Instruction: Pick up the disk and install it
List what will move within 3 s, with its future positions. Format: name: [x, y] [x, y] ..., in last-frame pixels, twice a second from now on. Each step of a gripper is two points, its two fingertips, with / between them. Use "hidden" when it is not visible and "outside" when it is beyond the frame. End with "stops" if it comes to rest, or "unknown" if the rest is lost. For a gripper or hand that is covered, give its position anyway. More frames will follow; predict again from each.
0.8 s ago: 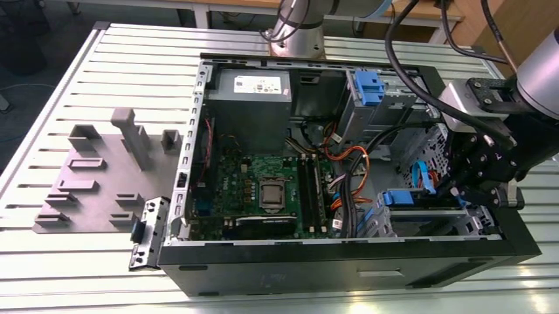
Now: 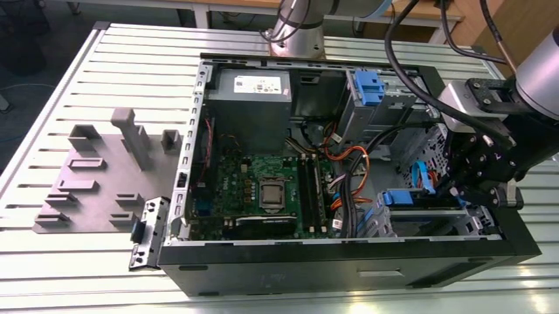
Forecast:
gripper: [445, 190]/[447, 195] [445, 190]/[447, 195] [444, 187]/[448, 198] [444, 185]/[450, 198] [451, 178]/[457, 192] [457, 172]/[464, 186] [458, 171]/[464, 185]

